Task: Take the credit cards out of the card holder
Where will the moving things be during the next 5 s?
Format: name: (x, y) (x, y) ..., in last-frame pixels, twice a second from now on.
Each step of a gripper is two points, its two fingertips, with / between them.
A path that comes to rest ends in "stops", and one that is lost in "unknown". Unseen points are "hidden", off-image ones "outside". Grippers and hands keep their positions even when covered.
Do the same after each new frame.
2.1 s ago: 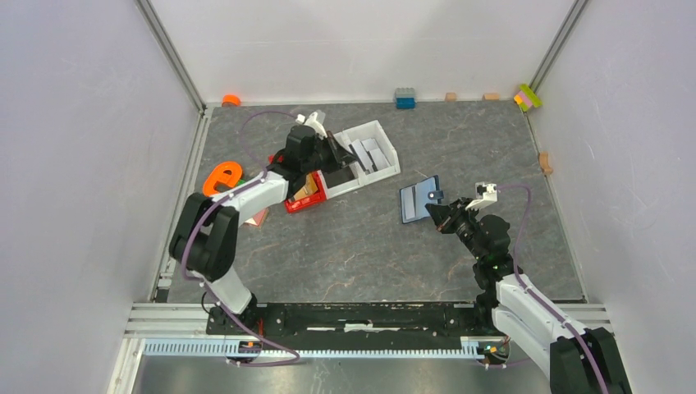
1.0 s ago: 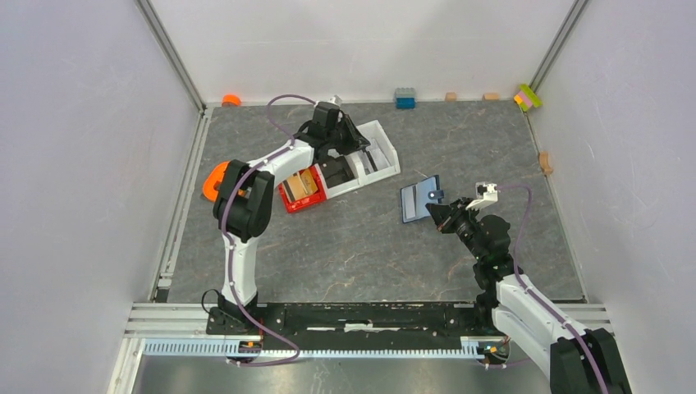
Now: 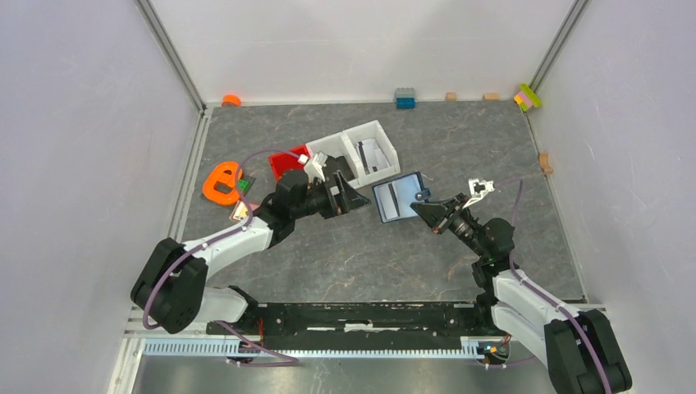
blue card holder: (399, 197) (396, 200) (390, 201) (384, 203) (381, 205) (384, 205) stops
white card with black stripe: (388, 200) (383, 204) (377, 205) (372, 206) (369, 208) (372, 208) stops
robot's left gripper: (352, 205)/(369, 200) (368, 196)/(375, 200) (376, 202)/(376, 202) (365, 201)/(365, 201) (363, 203)/(363, 203) (368, 204)/(368, 204) stops
robot's right gripper: (413, 203)/(413, 203) (412, 207)/(413, 207) (410, 209)/(411, 208) (416, 198)/(425, 193) (394, 212)/(398, 206) (380, 214)/(385, 208) (386, 207)/(395, 201) (383, 210)/(390, 202) (380, 212)/(388, 204) (384, 208)/(386, 204) (387, 208)/(387, 208)

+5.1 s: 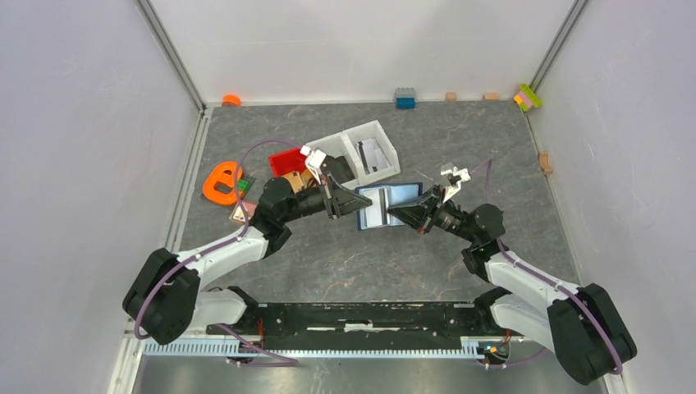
robot's left gripper: (372, 201)/(372, 201) (373, 199)/(373, 199) (376, 198)/(376, 198) (379, 196)/(379, 196) (383, 198)/(383, 198) (388, 199)/(388, 199) (390, 202)/(390, 203) (381, 208)/(382, 208) (379, 207)/(379, 207) stops

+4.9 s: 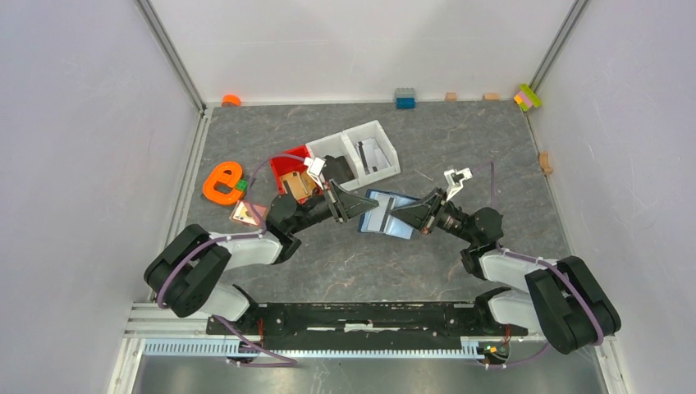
blue card holder: (389, 214) (382, 213) (375, 210) (375, 209) (375, 209) (381, 213) (387, 217) stops
white card with black stripe: (380, 212) (373, 210) (365, 209) (365, 209) (364, 209) (369, 212) (374, 216) stops
robot's left gripper: (379, 202)/(379, 203) (375, 201)/(375, 201) (359, 197)/(359, 197) (348, 193)/(348, 193) (358, 197)/(358, 197) (369, 195)/(374, 195) (372, 211)/(377, 211) (372, 223)/(374, 223) stops
robot's right gripper: (390, 211)/(390, 211) (389, 214)/(389, 214) (393, 210)/(409, 202) (387, 215)/(397, 208) (385, 217)/(387, 211) (391, 213)/(391, 213) (395, 218)/(395, 218) stops

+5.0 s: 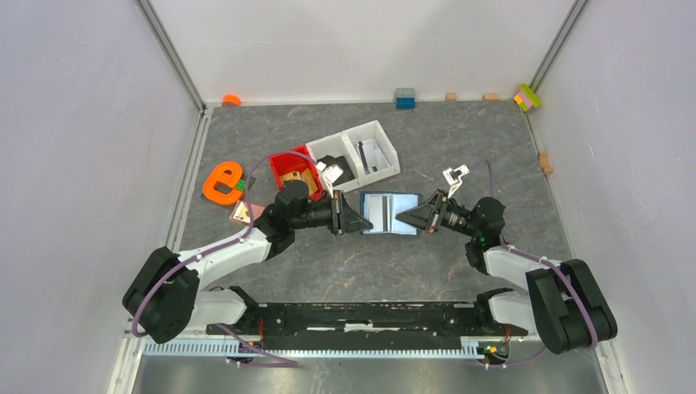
blue card holder: (390, 213) (385, 209) (369, 199) (365, 195) (374, 197) (379, 199) stops
white card with black stripe: (377, 213) (372, 210) (358, 201) (352, 198) (362, 200) (367, 203) (369, 205) stops
robot's left gripper: (371, 225)/(372, 225) (370, 223)/(370, 223) (355, 214)/(355, 214) (350, 211)/(350, 211) (359, 214)/(359, 214) (364, 216)/(364, 216) (366, 218)/(366, 218) stops
robot's right gripper: (397, 215)/(397, 214) (396, 214)/(402, 208) (407, 200)/(420, 190) (380, 224)/(386, 212) (377, 224)/(383, 213) (379, 222)/(382, 215) (383, 215)/(384, 211) stops

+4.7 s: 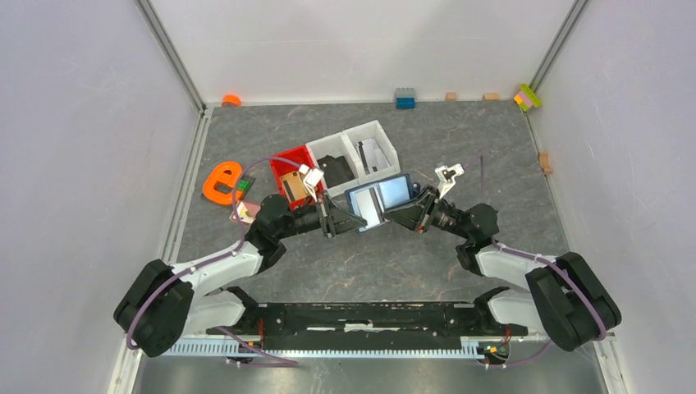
blue card holder: (381, 201) (377, 202) (376, 203) (372, 205) (368, 207) (367, 206) (368, 205) (371, 207) (374, 209) (376, 213) (378, 215)
robot's right gripper: (382, 214)/(382, 212) (382, 213)/(382, 213) (380, 215)/(381, 214) (376, 216)/(376, 216) (370, 217)/(370, 216) (371, 220)/(371, 220) (374, 223)/(375, 221) (373, 227)/(374, 222) (373, 226)/(376, 221) (374, 228)/(375, 226) (374, 228)/(375, 227)

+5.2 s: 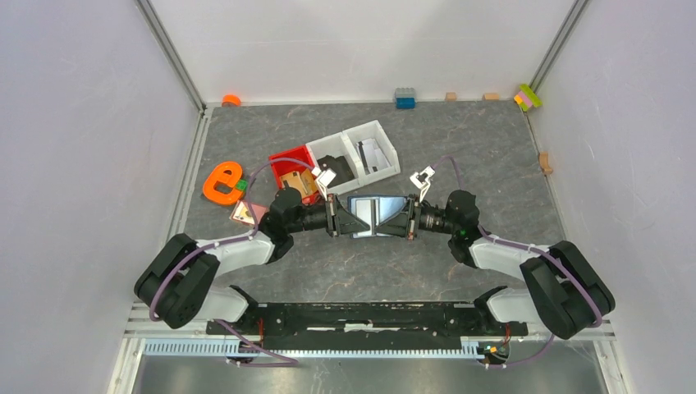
blue card holder: (378, 216) (379, 214) (376, 209) (370, 206) (359, 201) (336, 198) (313, 186) (306, 186) (313, 189) (328, 194) (352, 200)
white card with black stripe: (365, 216) (367, 213) (368, 210) (370, 209) (378, 203) (380, 192) (379, 163) (372, 151) (371, 154) (371, 158) (372, 161)
robot's left gripper: (370, 227)/(370, 227) (371, 223)/(372, 224) (365, 219)/(365, 219) (360, 217)/(361, 217) (351, 213)/(351, 213) (331, 210)/(332, 210) (309, 199)/(309, 199) (306, 201)/(306, 200) (309, 202)/(310, 202) (324, 204)/(325, 204) (346, 213)/(347, 213)
robot's right gripper: (374, 229)/(374, 229) (375, 225)/(375, 225) (377, 222)/(377, 222) (378, 220)/(378, 220) (385, 214)/(385, 214) (388, 213)/(388, 213) (387, 174)/(387, 174) (379, 159)/(379, 159) (377, 163)/(383, 163) (369, 182)/(380, 175) (370, 216)/(388, 202)

